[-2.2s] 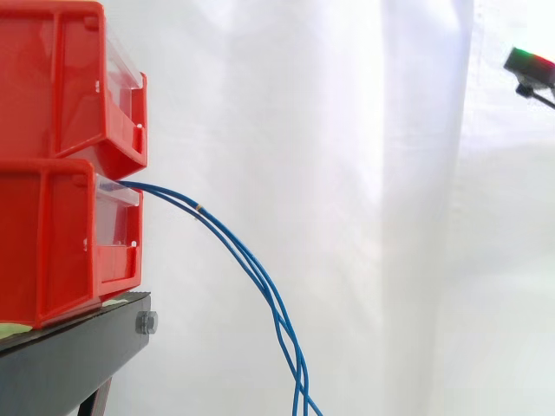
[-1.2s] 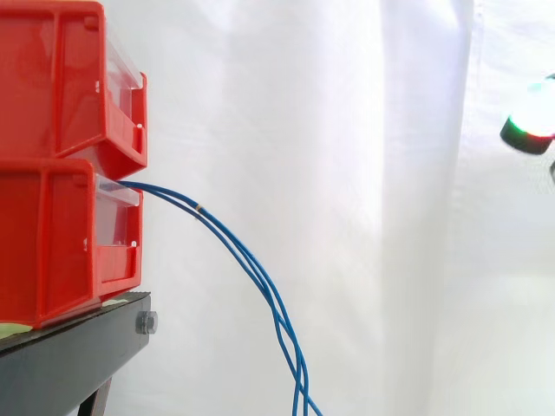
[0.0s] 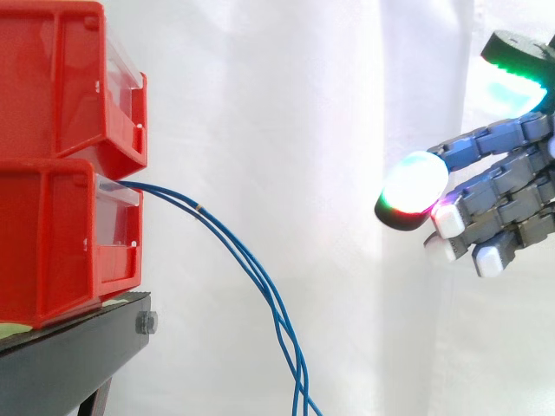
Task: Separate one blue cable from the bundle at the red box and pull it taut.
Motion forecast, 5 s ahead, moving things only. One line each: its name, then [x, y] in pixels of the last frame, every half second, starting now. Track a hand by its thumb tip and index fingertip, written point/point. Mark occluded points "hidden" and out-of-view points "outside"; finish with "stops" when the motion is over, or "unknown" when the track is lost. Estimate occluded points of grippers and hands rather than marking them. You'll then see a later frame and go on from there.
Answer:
blue cable: [246, 267] [246, 267] [246, 267] [246, 267] [246, 267] [246, 267] [246, 267] [254, 265] [261, 263] [252, 265] [248, 266]
five-fingered robot hand: [499, 91]/[409, 186] [470, 117]/[388, 209] [439, 153]/[363, 240] [407, 190]/[335, 274] [366, 204]/[288, 291] [317, 181]/[231, 274] [286, 175]/[196, 263] [278, 182]/[190, 258] [269, 189]/[185, 252] [262, 206]/[181, 267] [255, 208]/[177, 280]

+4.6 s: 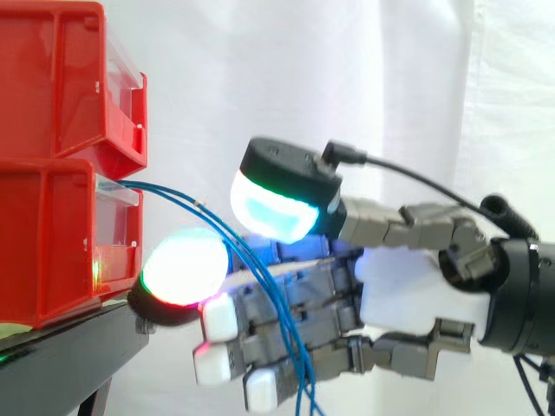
blue cable with yellow tag: [253, 259] [253, 259] [258, 258] [264, 254] [277, 239] [291, 224] [300, 215] [299, 220] [296, 224] [295, 220] [294, 211]
blue cable: [249, 265] [248, 266] [253, 268] [261, 266] [280, 251] [299, 236] [310, 227] [307, 231] [301, 233] [298, 227] [296, 216]
blue cable: [253, 263] [253, 263] [257, 262] [263, 258] [278, 243] [293, 229] [302, 220] [301, 223] [297, 226] [297, 222] [298, 215]
five-fingered robot hand: [261, 210]/[180, 270] [254, 208]/[176, 283] [258, 214]/[185, 281] [263, 215]/[193, 276] [270, 196]/[199, 258] [278, 178]/[205, 240] [283, 164]/[213, 231] [285, 167]/[222, 240] [285, 179]/[228, 249] [281, 181]/[234, 246] [274, 176]/[237, 230]

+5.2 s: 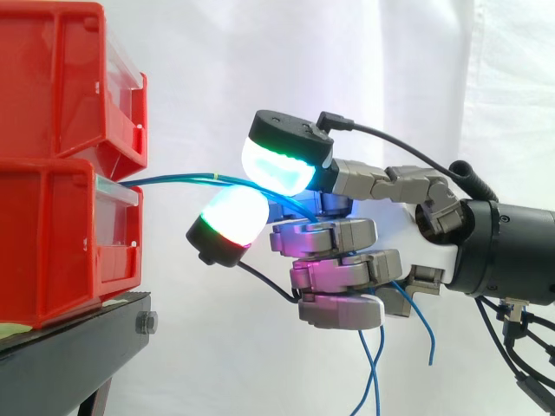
blue cable with yellow tag: [293, 203] [289, 196] [285, 191] [281, 185] [280, 185] [286, 186] [289, 184] [292, 196] [294, 205] [286, 188] [281, 184]
blue cable: [297, 208] [294, 200] [293, 197] [293, 196] [294, 196] [299, 196] [306, 195] [308, 195] [309, 198] [320, 201] [321, 202]
blue cable: [299, 208] [299, 202] [299, 199] [298, 197] [298, 198] [302, 196] [306, 193] [309, 191] [312, 193] [317, 195] [316, 196]
five-fingered robot hand: [269, 169]/[237, 214] [267, 164]/[236, 204] [268, 155]/[235, 201] [270, 146]/[234, 199] [276, 160]/[234, 199] [269, 157]/[236, 198] [267, 152]/[235, 192] [270, 165]/[229, 186] [293, 215]/[226, 185] [285, 188]/[222, 185] [279, 171]/[219, 186]

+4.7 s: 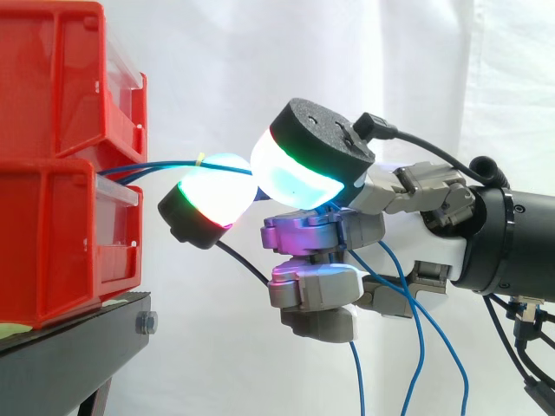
blue cable with yellow tag: [283, 183] [280, 184] [279, 185] [282, 184] [283, 187] [281, 219] [278, 240] [257, 239] [190, 297] [188, 295] [199, 296]
blue cable: [324, 202] [319, 201] [316, 202] [319, 205] [321, 206] [323, 204] [327, 203] [323, 215] [289, 233] [305, 228] [302, 235]
blue cable: [318, 196] [315, 195] [313, 194] [311, 193] [310, 195] [310, 192] [313, 192] [313, 206] [281, 231] [297, 220] [295, 223]
five-fingered robot hand: [283, 179]/[221, 185] [277, 167]/[218, 187] [275, 173]/[213, 186] [278, 187]/[206, 185] [269, 135]/[208, 191] [279, 176]/[218, 186] [288, 204]/[225, 183] [287, 174]/[214, 193] [270, 123]/[189, 215] [270, 145]/[199, 227] [273, 164]/[212, 242]

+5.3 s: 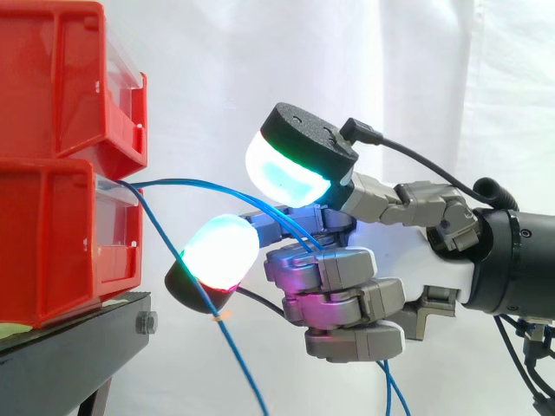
blue cable with yellow tag: [206, 296] [212, 294] [218, 291] [220, 290] [216, 289] [216, 289] [219, 289] [212, 289] [208, 291] [198, 295] [194, 296]
blue cable: [299, 238] [301, 234] [303, 229] [314, 230] [310, 210] [304, 195] [301, 186] [300, 173] [304, 177] [303, 184] [299, 190]
blue cable: [293, 224] [294, 219] [295, 213] [299, 218] [301, 203] [300, 190] [294, 180] [294, 167] [299, 171] [295, 175] [295, 176]
five-fingered robot hand: [276, 176]/[220, 251] [275, 170]/[223, 242] [275, 163]/[226, 232] [274, 184]/[237, 242] [272, 154]/[234, 218] [267, 153]/[230, 202] [268, 158]/[225, 192] [262, 131]/[221, 180] [262, 136]/[222, 180] [270, 153]/[227, 186] [281, 167]/[226, 191]

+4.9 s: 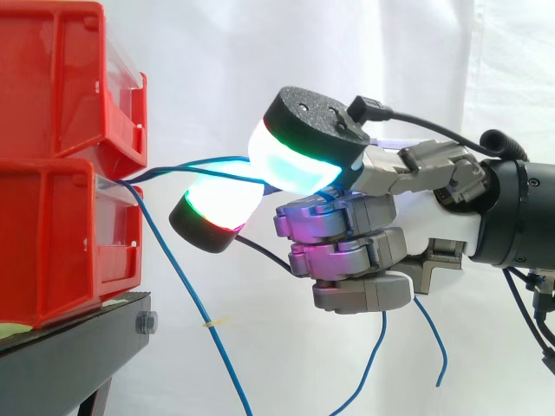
blue cable: [299, 189] [299, 193] [313, 197] [361, 211] [252, 248] [261, 234] [281, 213] [273, 206] [269, 211] [267, 217] [251, 257]
blue cable: [296, 178] [290, 169] [292, 164] [323, 176] [318, 198] [283, 188] [267, 183] [249, 189] [232, 217] [233, 220] [254, 240]
five-fingered robot hand: [281, 166]/[225, 192] [281, 170]/[229, 183] [287, 167]/[229, 177] [284, 130]/[221, 178] [270, 139]/[224, 177] [269, 142]/[225, 174] [271, 130]/[224, 160] [272, 126]/[220, 153] [272, 128]/[217, 149] [273, 131]/[217, 152] [285, 185]/[226, 202]

